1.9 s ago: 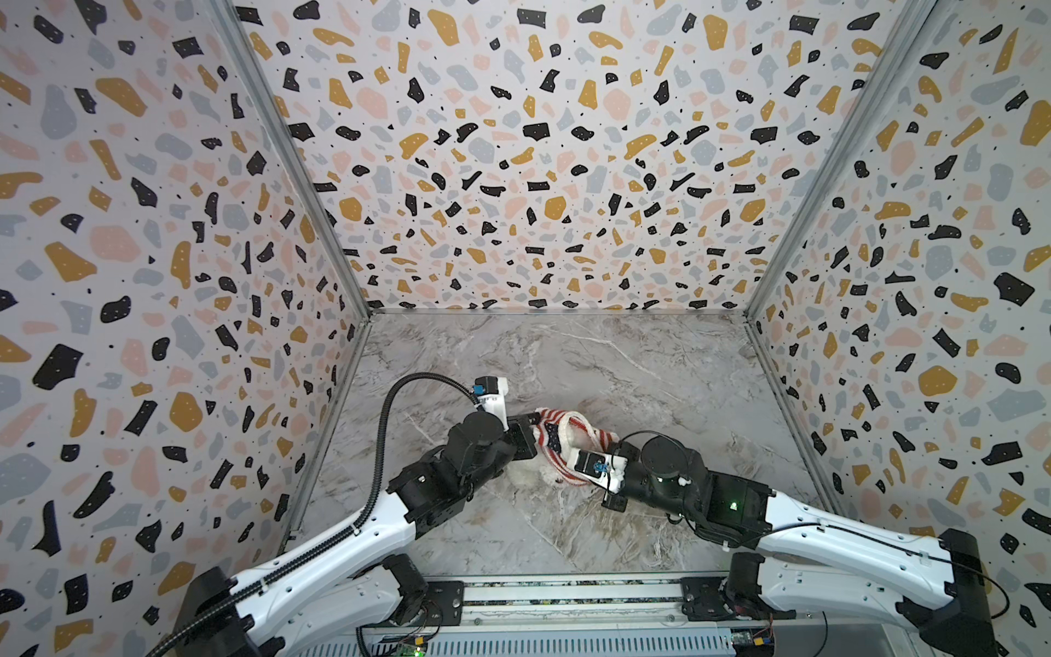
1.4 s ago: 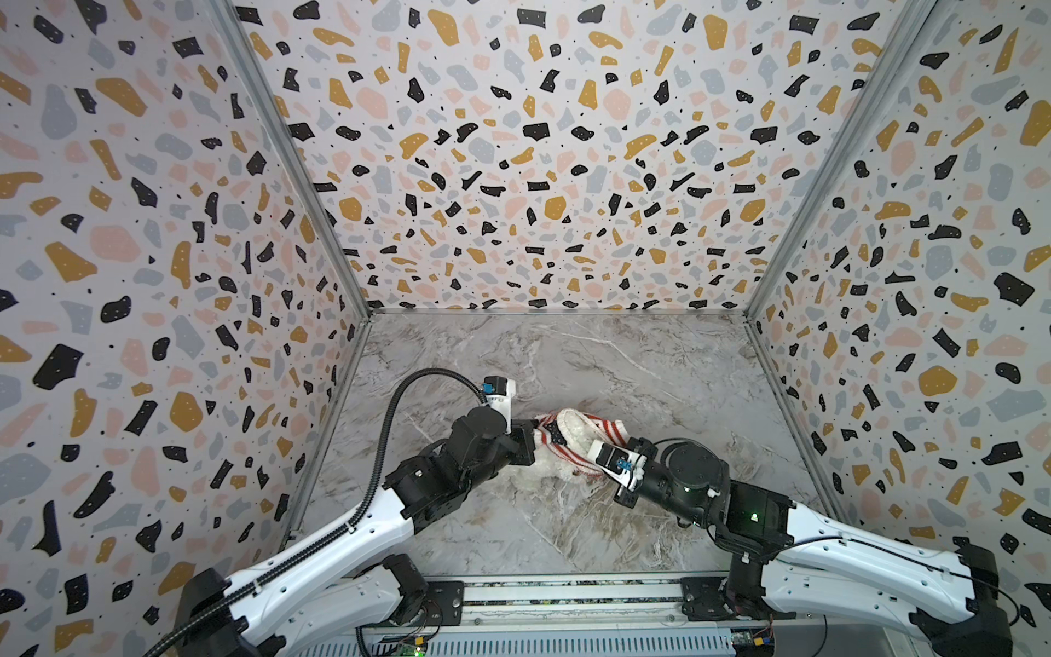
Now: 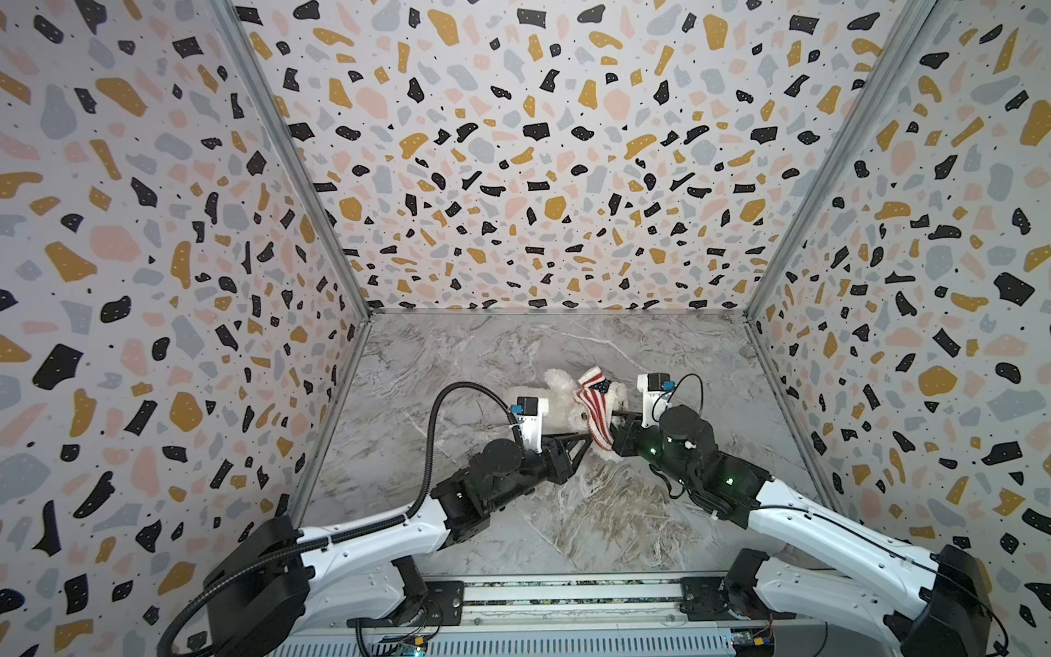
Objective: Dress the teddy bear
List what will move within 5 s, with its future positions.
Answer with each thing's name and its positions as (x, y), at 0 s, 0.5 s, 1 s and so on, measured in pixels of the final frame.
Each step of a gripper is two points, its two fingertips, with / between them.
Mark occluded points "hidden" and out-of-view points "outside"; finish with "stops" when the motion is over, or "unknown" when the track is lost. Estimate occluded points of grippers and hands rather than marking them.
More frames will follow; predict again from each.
white teddy bear: (576, 412) (577, 411) (579, 410) (580, 409) (574, 410) (569, 410) (558, 413) (550, 418) (539, 420) (532, 420) (545, 432)
red and white striped sweater: (598, 409) (602, 408) (607, 408) (611, 407) (603, 411) (594, 416) (580, 421) (573, 424) (565, 425) (553, 430) (560, 434)
robot's left gripper: (579, 435)/(591, 438) (598, 443)/(606, 444) (612, 441)/(617, 441) (623, 453)/(623, 453) (622, 464)/(622, 464) (591, 460)/(591, 460) (551, 440)/(552, 440) (535, 443)/(536, 443) (545, 442)/(545, 442) (515, 450)/(516, 450) (540, 447)/(555, 452)
robot's right gripper: (604, 412)/(606, 413) (611, 411)/(612, 411) (612, 412)/(614, 412) (616, 412)/(618, 412) (620, 416)/(621, 416) (615, 419)/(617, 419) (595, 414)/(596, 413) (589, 419)/(591, 418) (587, 420)/(589, 419) (585, 425)/(586, 424) (575, 435)/(576, 434)

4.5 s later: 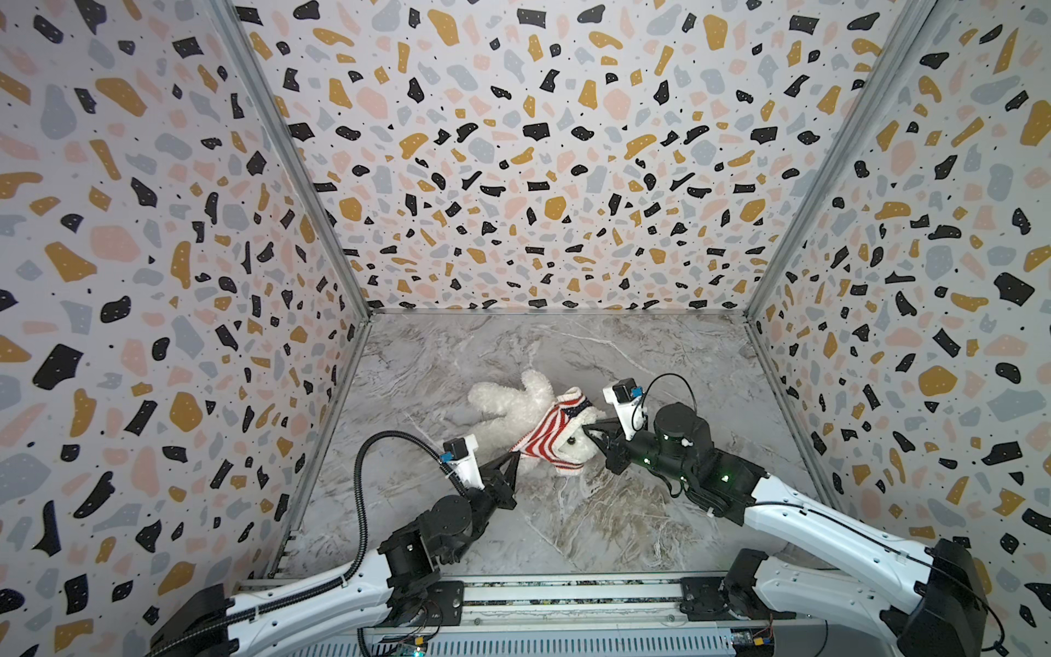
white teddy bear: (532, 420) (545, 432) (543, 434) (540, 435) (540, 437) (536, 446) (534, 450) (537, 441) (542, 429) (549, 417) (552, 422)
red and white striped sweater: (553, 430) (560, 434) (561, 435) (562, 437) (562, 439) (545, 447) (537, 450) (544, 442) (553, 429) (564, 416) (570, 425)
robot's left gripper: (515, 450)/(516, 450) (540, 447)/(555, 452) (526, 435)/(535, 436) (537, 438)/(548, 439) (545, 436)/(545, 436) (511, 427)/(512, 427) (500, 434)/(500, 434) (503, 436)/(504, 436) (489, 429)/(521, 433) (523, 452)/(543, 457) (537, 448)/(552, 452)
robot's right gripper: (585, 425)/(586, 424) (575, 435)/(576, 434) (578, 434)/(579, 432) (577, 438)/(578, 436) (577, 441)/(577, 439) (571, 456)/(571, 453) (574, 458)/(574, 456) (579, 455)/(580, 453) (581, 422)/(583, 420) (585, 415)/(586, 415) (589, 416)/(590, 416)

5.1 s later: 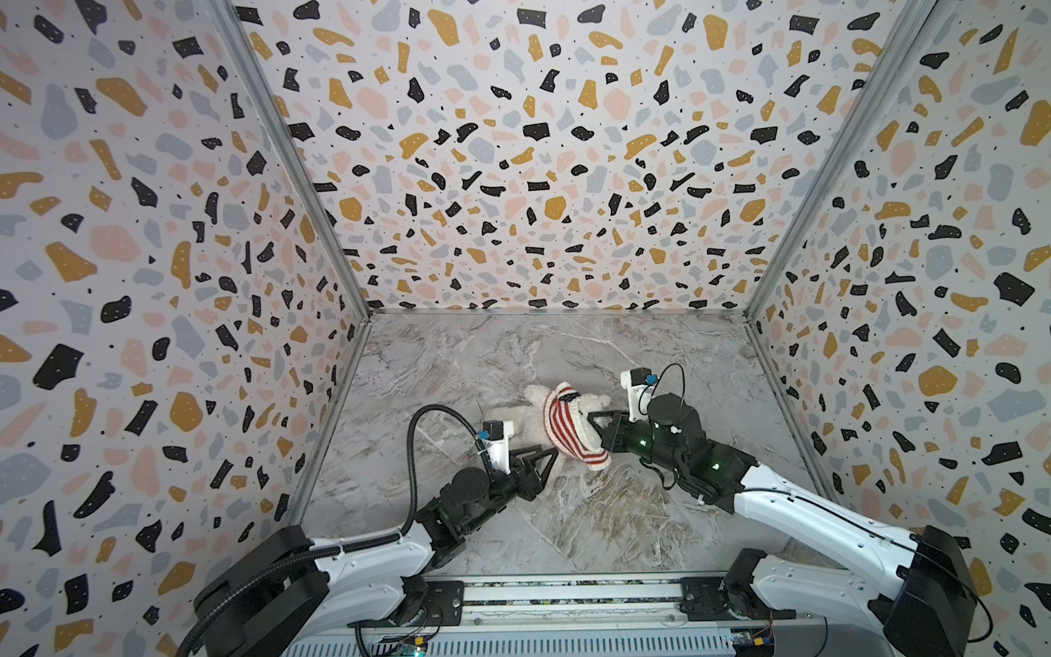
robot's left gripper: (541, 447)/(555, 451) (558, 445)/(570, 449) (570, 452)/(575, 454) (571, 452)/(572, 452) (557, 457)/(558, 457) (544, 451)/(545, 451) (535, 451)/(536, 451) (531, 450)/(532, 450) (532, 448)/(533, 448) (531, 458)/(544, 462) (515, 447)/(535, 452)
robot's right gripper: (589, 416)/(590, 416) (591, 418)/(593, 418) (593, 420)/(594, 420) (596, 421)/(597, 421) (602, 425)/(603, 426) (604, 426)/(606, 426) (606, 424)/(607, 424) (605, 424)/(606, 424) (611, 419)/(612, 420) (603, 415)/(605, 415) (587, 416)/(588, 414)

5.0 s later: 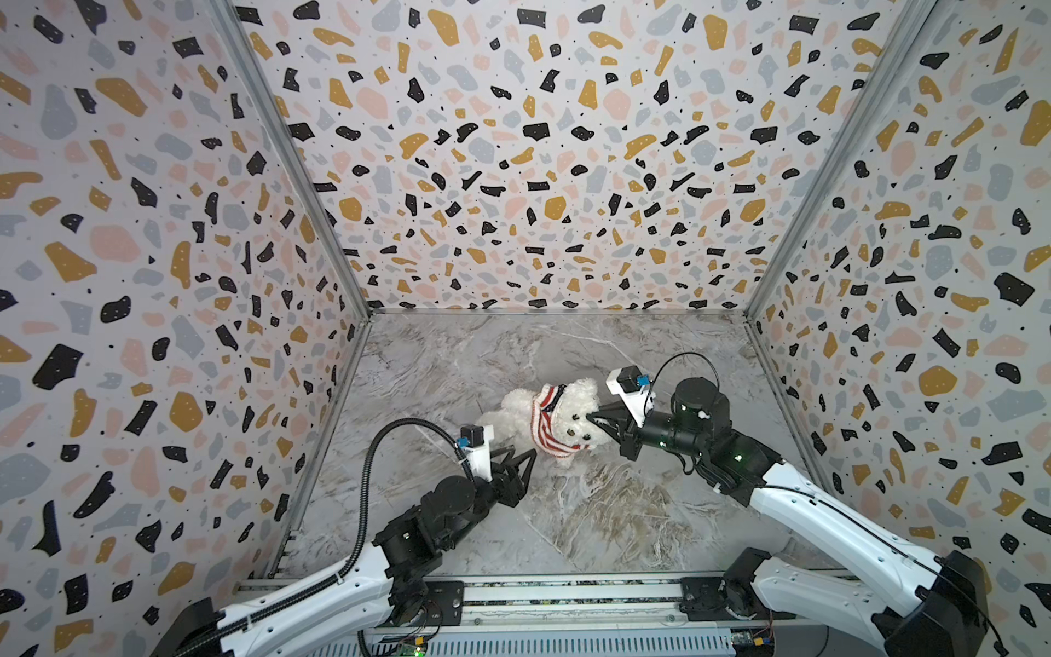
white teddy bear: (549, 419) (547, 414) (547, 412) (549, 411) (553, 412) (556, 419) (554, 428) (548, 444) (548, 462) (544, 474) (544, 476)
red and white striped sweater: (552, 420) (551, 415) (549, 412) (550, 411) (552, 412) (546, 417) (537, 424) (535, 436) (546, 456) (541, 476) (546, 478)
robot's left gripper: (515, 447)/(535, 452) (517, 426)/(534, 426) (530, 431)/(545, 430) (540, 421)/(548, 420) (545, 420)/(546, 420) (518, 423)/(518, 423) (504, 426)/(504, 426) (490, 426)/(490, 426) (498, 463)/(512, 460) (504, 445)/(527, 449) (522, 463)/(537, 468)
robot's right gripper: (587, 416)/(588, 414) (590, 419)/(590, 417) (591, 411)/(592, 409) (593, 414)/(594, 412) (596, 413)/(597, 411) (602, 421)/(603, 418) (595, 433)/(596, 430) (569, 471)/(569, 469) (560, 503)/(560, 501) (560, 521)/(560, 519) (560, 520)/(560, 518)

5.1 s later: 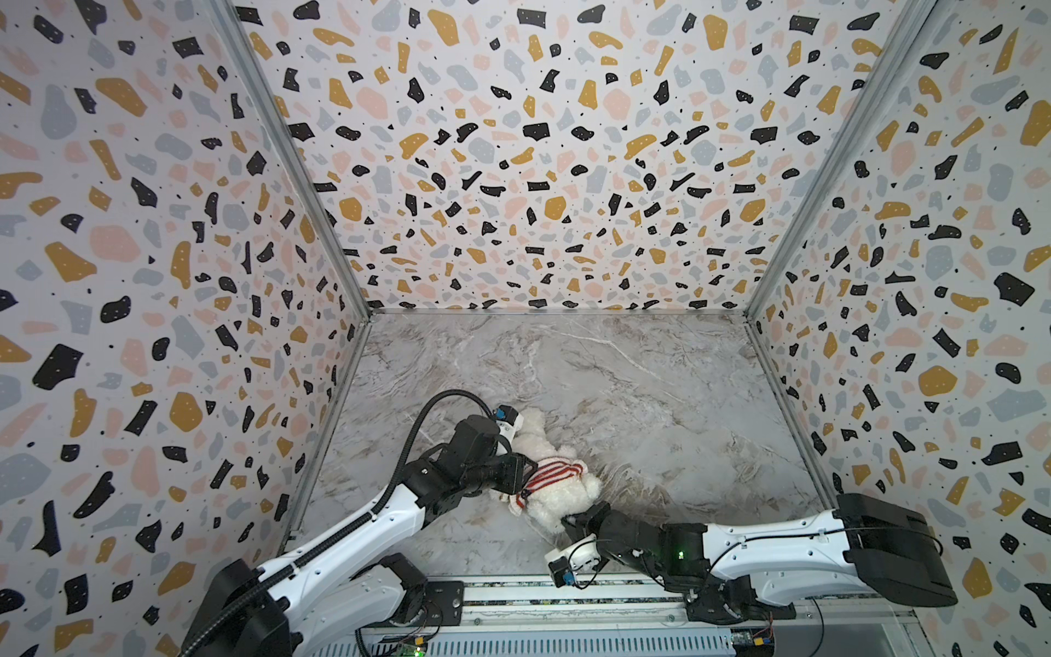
white teddy bear: (544, 476) (545, 476) (546, 475) (547, 475) (544, 472) (531, 460) (536, 448) (542, 445) (547, 443) (553, 442) (556, 449)
red and white striped sweater: (547, 478) (550, 476) (542, 470) (535, 464) (528, 463) (514, 459) (528, 448) (530, 448) (537, 447) stops
robot's left gripper: (523, 464)/(537, 468) (531, 471)/(537, 473) (525, 459)/(525, 460) (505, 443)/(506, 443) (518, 440)/(518, 440) (494, 418)/(513, 418) (495, 423)/(504, 421) (503, 445)/(509, 443) (513, 447)/(518, 445) (519, 447)/(522, 446) (522, 450)/(522, 450)
robot's right gripper: (560, 519)/(560, 517) (561, 519)/(560, 517) (562, 519)/(561, 517) (563, 521)/(563, 519) (561, 510)/(561, 508) (561, 461)/(562, 459) (583, 449)/(583, 447) (583, 442)/(584, 440) (583, 442)/(584, 439) (585, 440)/(585, 438) (592, 455)/(593, 453)

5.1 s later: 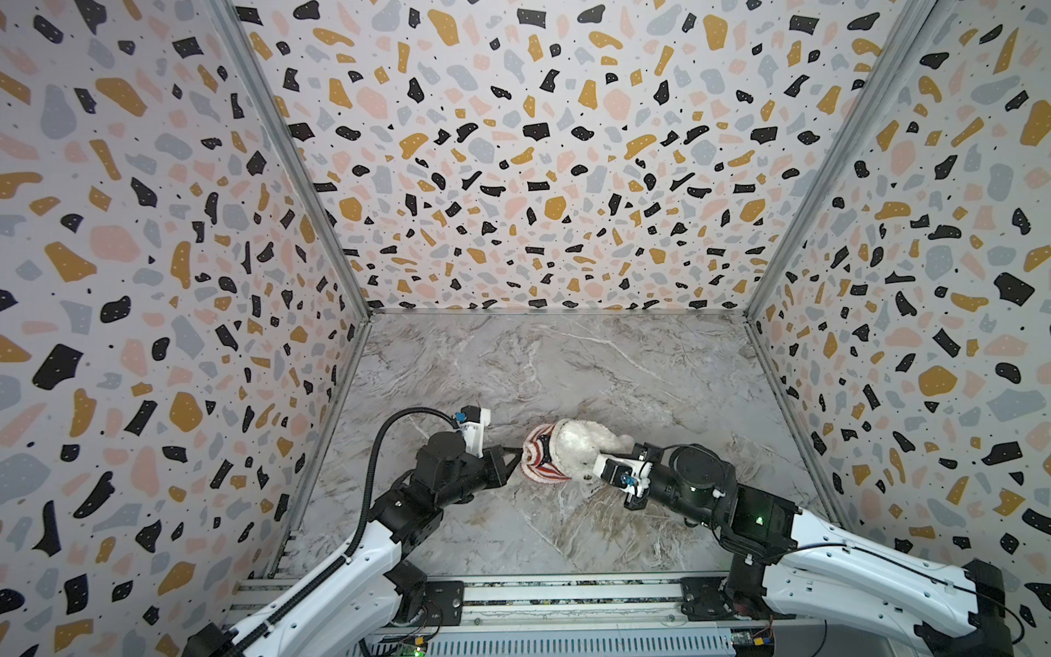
red and white striped sweater: (544, 453) (545, 450) (549, 443) (548, 437) (547, 435) (548, 434) (547, 434) (540, 434) (527, 435) stops
robot's left gripper: (521, 451)/(522, 451) (518, 450)/(518, 450) (509, 458)/(516, 457) (507, 453)/(519, 453) (519, 444)/(528, 444) (535, 443)/(542, 444) (540, 441)/(540, 441) (518, 439)/(518, 439) (498, 439)/(498, 439) (514, 447)/(520, 447) (495, 444)/(508, 445)
robot's right gripper: (594, 455)/(595, 452) (599, 448)/(600, 445) (596, 444)/(598, 442) (597, 430)/(598, 428) (597, 430)/(598, 429) (597, 430)/(598, 429) (597, 429)/(598, 428) (601, 427)/(603, 425) (592, 443)/(593, 440) stops

